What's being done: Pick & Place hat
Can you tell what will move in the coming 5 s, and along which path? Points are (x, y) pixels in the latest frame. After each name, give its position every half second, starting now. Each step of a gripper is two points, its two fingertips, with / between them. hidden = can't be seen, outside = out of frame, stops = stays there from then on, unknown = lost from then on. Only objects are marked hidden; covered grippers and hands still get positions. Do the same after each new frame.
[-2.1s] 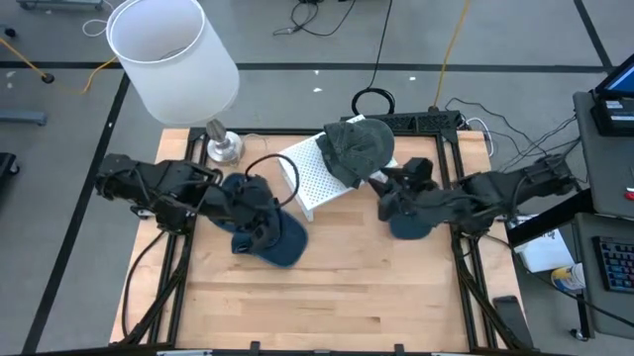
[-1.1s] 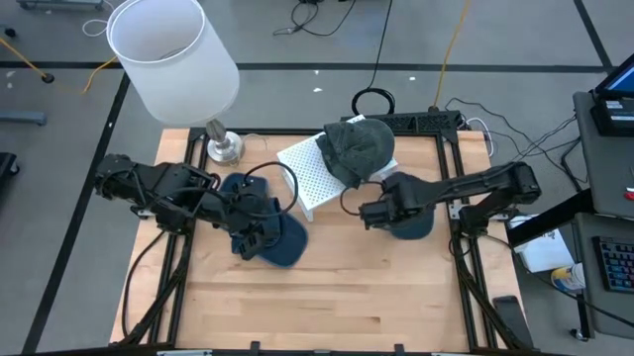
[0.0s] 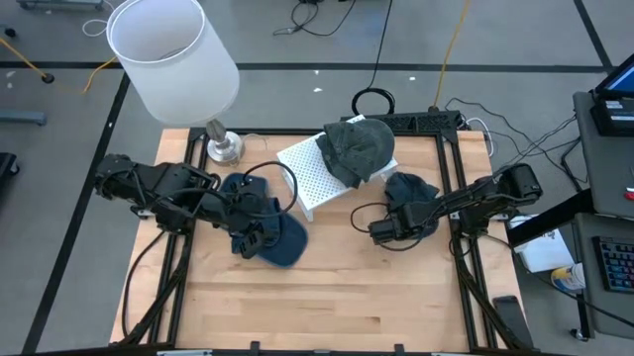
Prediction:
dark navy baseball cap: (411, 206) (402, 222) (372, 249) (365, 232) (376, 228) (329, 218) (299, 219) (280, 217) (278, 213) (273, 213) (268, 213)
robot's left gripper: (265, 217)/(272, 232) (265, 216)/(273, 231) (266, 210)/(275, 224) (277, 209)/(286, 224) (274, 231)/(282, 248) (258, 241)/(263, 259) (256, 235)/(254, 254) (266, 237)/(260, 253) (249, 234)/(248, 234) (222, 238)/(222, 238) (234, 238)/(234, 238)
robot's right gripper: (398, 230)/(405, 228) (410, 252)/(410, 252) (399, 274)/(399, 274) (390, 261)/(389, 261) (379, 259)/(379, 258) (331, 249)/(331, 248) (301, 249)/(301, 248) (290, 248)/(290, 248) (294, 265)/(291, 255) (332, 236)/(330, 225) (339, 209)/(338, 200)

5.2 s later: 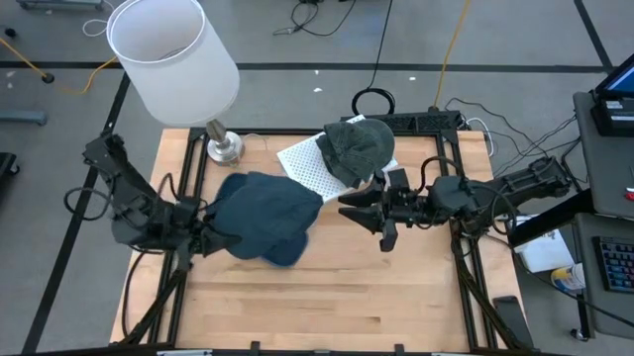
dark navy baseball cap: (266, 213) (287, 221) (292, 222) (294, 223) (307, 213) (347, 184) (303, 165) (305, 154) (308, 164) stops
robot's left gripper: (242, 239)/(242, 239) (263, 246)/(263, 246) (269, 247)/(269, 247) (272, 247)/(272, 247) (264, 239)/(264, 244) (250, 238)/(248, 247) stops
robot's right gripper: (339, 210)/(338, 201) (339, 213)/(340, 197) (342, 228)/(341, 211) (341, 223)/(340, 215) (341, 206)/(341, 205) (326, 175)/(326, 175) (297, 152)/(297, 152) (298, 141)/(298, 141) (310, 144)/(310, 144) (326, 141)/(326, 141) (333, 146)/(333, 146)

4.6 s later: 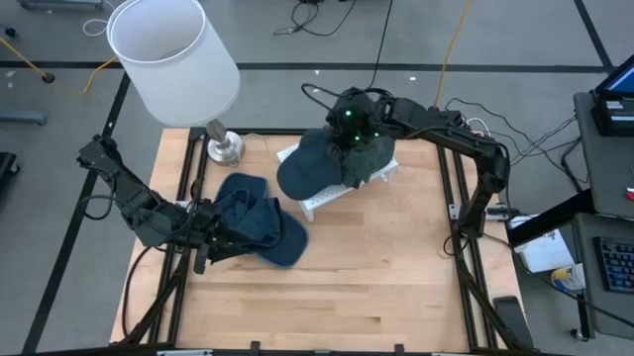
robot's left gripper: (249, 241)/(247, 252) (249, 241)/(247, 252) (249, 241)/(247, 252) (249, 241)/(247, 252) (249, 246)/(247, 256) (262, 268)/(263, 280) (252, 260)/(253, 275) (252, 260)/(251, 275) (271, 259)/(270, 273) (273, 253)/(273, 266) (273, 253)/(273, 265)
robot's right gripper: (328, 141)/(328, 141) (335, 145)/(335, 145) (331, 148)/(335, 141) (333, 140)/(340, 128) (327, 159)/(335, 147) (327, 213)/(332, 199) (342, 259)/(343, 242) (358, 263)/(357, 245) stops

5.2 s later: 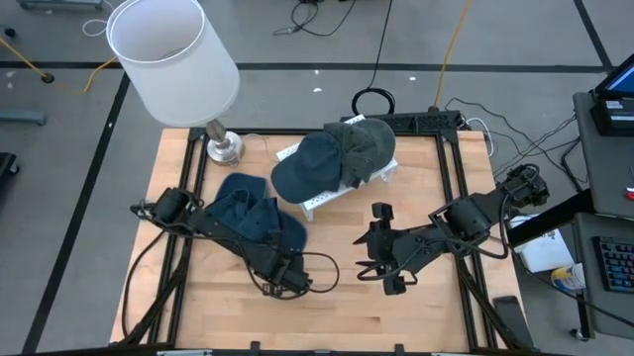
blue denim baseball cap: (269, 231) (265, 247) (269, 269) (263, 267) (258, 247) (255, 219) (260, 192) (283, 164) (316, 161) (324, 158) (331, 156)
blue baseball cap with strap: (239, 204) (235, 205) (236, 214) stops
robot's left gripper: (273, 256)/(273, 263) (269, 268)/(269, 268) (274, 278)/(274, 278) (259, 270)/(259, 270) (230, 251)/(230, 252) (218, 236)/(218, 237) (224, 217)/(224, 218) (244, 192)/(244, 193) (279, 192)/(279, 193) (287, 180)/(287, 181) (288, 181)/(288, 181)
robot's right gripper: (357, 263)/(355, 246) (354, 261)/(352, 244) (342, 250)/(344, 230) (326, 245)/(329, 227) (305, 253)/(307, 237) (305, 249)/(304, 234) (320, 224)/(315, 210) (343, 192)/(333, 180) (364, 194)/(347, 182) (391, 194)/(367, 184) (413, 194)/(390, 184)

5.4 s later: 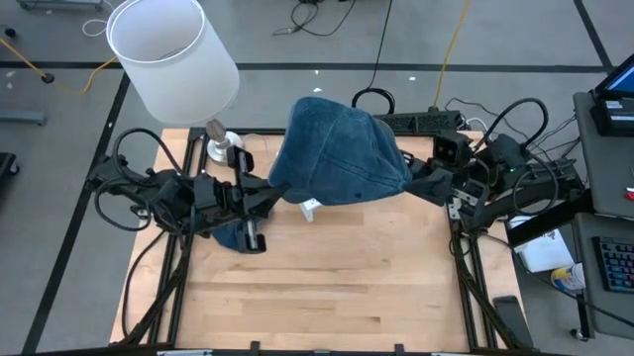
blue denim baseball cap: (337, 154) (354, 182) (388, 204) (362, 196) (322, 169) (309, 159) (303, 155) (306, 158) (306, 162) (301, 164) (296, 165)
robot's left gripper: (288, 181)/(288, 182) (286, 171)/(288, 177) (277, 196)/(280, 203) (267, 223)/(269, 230) (259, 239)/(261, 247) (253, 240)/(254, 248) (253, 239)/(254, 247) (256, 230)/(258, 238) (255, 227)/(257, 234) (256, 212)/(259, 219) (262, 197)/(265, 203)
robot's right gripper: (409, 189)/(402, 185) (412, 193)/(411, 192) (398, 185)/(397, 184) (358, 177)/(357, 176) (324, 171)/(323, 170) (297, 152)/(297, 151) (285, 149)/(284, 148) (284, 162)/(284, 161) (291, 169)/(290, 168) (296, 165)/(296, 164) (295, 157)/(294, 156)

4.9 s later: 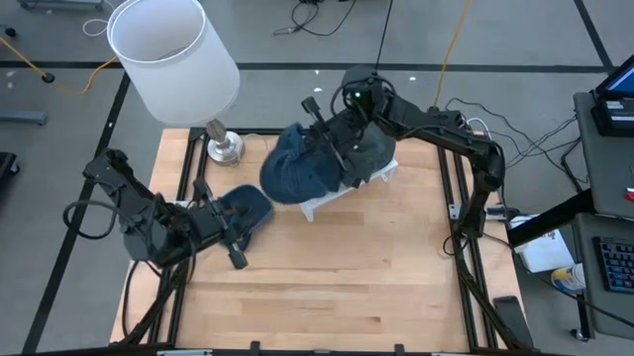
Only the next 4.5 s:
robot's right gripper: (298, 157)/(298, 156) (292, 153)/(291, 152) (296, 141)/(295, 140) (300, 147)/(299, 146) (299, 156)/(299, 155) (296, 152)/(295, 151) (301, 147)/(300, 146) (314, 140)/(313, 139) (319, 141)/(318, 138) (334, 143)/(330, 128)

